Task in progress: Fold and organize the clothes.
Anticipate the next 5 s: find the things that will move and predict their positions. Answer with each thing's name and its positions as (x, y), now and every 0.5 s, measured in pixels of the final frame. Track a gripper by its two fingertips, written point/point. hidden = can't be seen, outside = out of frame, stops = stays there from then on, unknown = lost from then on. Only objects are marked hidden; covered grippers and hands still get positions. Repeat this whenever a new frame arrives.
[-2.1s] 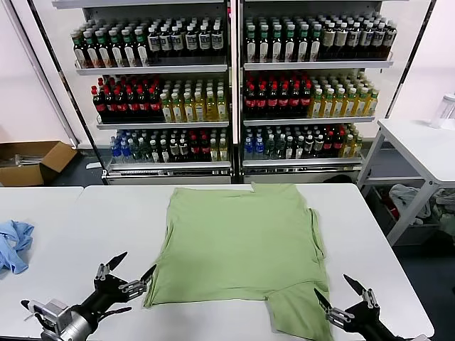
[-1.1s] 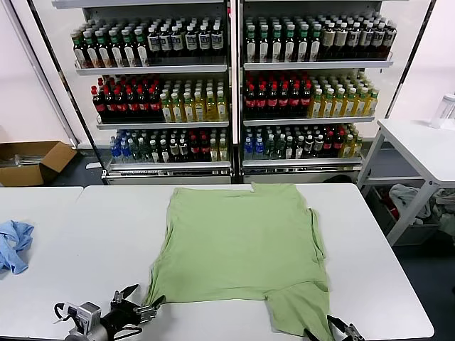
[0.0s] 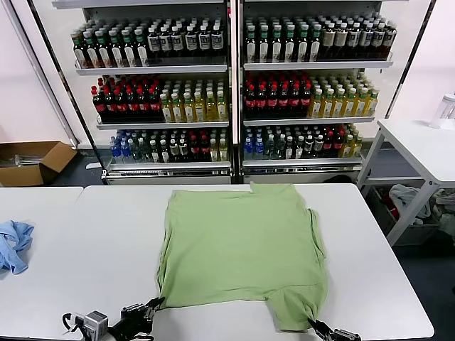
light green shirt: (244, 252) (240, 248) (238, 239) (238, 229) (238, 228) (238, 228) (239, 229) (238, 232) (232, 244) (225, 258) (224, 260)
robot's left gripper: (161, 300)/(162, 301) (152, 279)/(154, 280) (155, 249)/(157, 250) (163, 232)/(165, 233) (157, 231)/(166, 233) (150, 244)/(173, 249) (161, 251)/(172, 254) (165, 256)/(167, 256) (154, 274)/(155, 275) (138, 294)/(139, 295) (124, 286)/(139, 292)
robot's right gripper: (309, 316)/(308, 317) (301, 296)/(299, 297) (303, 251)/(301, 251) (298, 224)/(296, 224) (307, 221)/(293, 225) (324, 247)/(301, 253) (315, 264)/(307, 265) (312, 269)/(310, 270) (307, 282)/(305, 283) (308, 300)/(301, 303) (330, 275)/(308, 285)

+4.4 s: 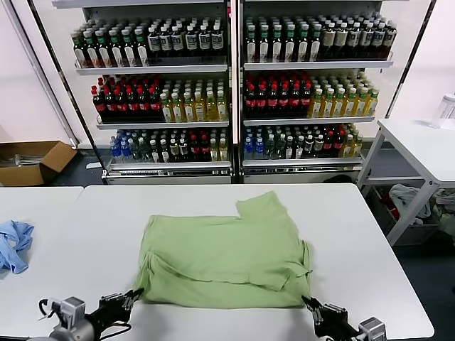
light green shirt: (225, 258) (224, 260) (223, 262) (223, 264) (223, 264) (223, 264) (223, 264) (223, 264) (222, 263) (222, 263) (222, 271)
robot's left gripper: (141, 290)/(143, 291) (128, 291)/(139, 295) (124, 266)/(149, 278) (138, 238)/(159, 248) (139, 224)/(158, 231) (142, 218)/(160, 225) (146, 222)/(164, 228) (151, 225)/(164, 230) (155, 223)/(158, 224) (153, 216)/(154, 216) (146, 233)/(147, 234)
robot's right gripper: (305, 300)/(302, 301) (323, 285)/(305, 293) (334, 244)/(310, 257) (318, 207)/(298, 216) (296, 193)/(278, 202) (282, 193)/(265, 202) (271, 201)/(260, 207) (267, 204)/(265, 205) (266, 196)/(265, 197) (275, 197)/(273, 198) (288, 225)/(287, 225)

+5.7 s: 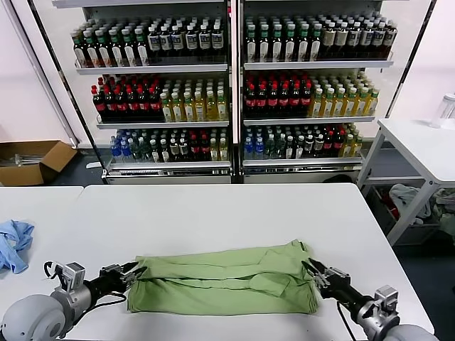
light green shirt: (224, 282) (224, 282) (224, 282) (223, 282) (197, 277) (160, 268) (128, 259) (148, 265) (157, 269) stops
robot's left gripper: (138, 265)/(146, 268) (126, 261)/(150, 266) (122, 277)/(151, 276) (136, 285)/(150, 285) (134, 275)/(135, 275) (69, 237)/(71, 237) (65, 209)/(67, 210) (143, 226)/(145, 226) (183, 254)/(193, 260) (160, 244)/(185, 256) (123, 249)/(148, 256)
robot's right gripper: (312, 258)/(305, 261) (362, 240)/(339, 244) (382, 242)/(356, 243) (389, 239)/(362, 239) (384, 232)/(357, 233) (372, 229)/(347, 231) (365, 229)/(340, 232) (366, 227)/(340, 230) stops

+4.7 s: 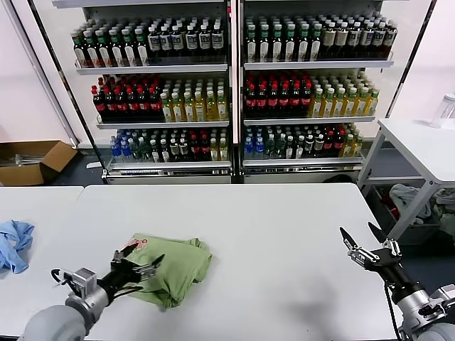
light green shirt: (159, 269) (159, 269) (161, 269) (159, 267) (140, 263) (93, 253) (94, 245) (133, 250) (172, 255) (195, 258) (194, 258)
robot's left gripper: (142, 244)/(167, 255) (116, 251)/(140, 255) (121, 259)/(143, 262) (131, 260)/(139, 261) (117, 258)/(119, 258) (49, 236)/(52, 235) (79, 220)/(82, 219) (177, 237)/(179, 237) (207, 233)/(217, 232) (185, 223)/(208, 220) (163, 218)/(188, 216)
robot's right gripper: (367, 224)/(341, 229) (367, 225)/(340, 229) (365, 224)/(338, 228) (362, 224)/(335, 228) (356, 222)/(330, 227) (353, 223)/(328, 228) (356, 225)/(329, 230) (352, 230)/(326, 236) (330, 234)/(303, 242) (289, 241)/(265, 251) (243, 253)/(224, 264)

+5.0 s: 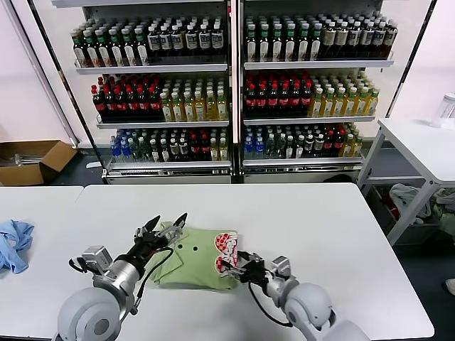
light green shirt: (194, 258) (192, 257) (237, 256) (248, 254) stops
robot's left gripper: (163, 218)/(188, 216) (154, 216)/(180, 213) (151, 216)/(177, 213) (151, 216)/(177, 213) (151, 216)/(177, 213) (151, 217)/(177, 214) (152, 219)/(178, 216) (151, 217)/(177, 214) (143, 213)/(170, 212) (116, 212)/(145, 215) (100, 212)/(131, 216)
robot's right gripper: (243, 253)/(224, 264) (223, 259)/(218, 263) (260, 258)/(258, 259) (289, 243)/(277, 251) (281, 231)/(258, 246) (274, 243)/(251, 255) (244, 230)/(221, 244) (238, 227)/(215, 240) (284, 205)/(257, 215) (357, 231)/(328, 234) (373, 237)/(343, 240)

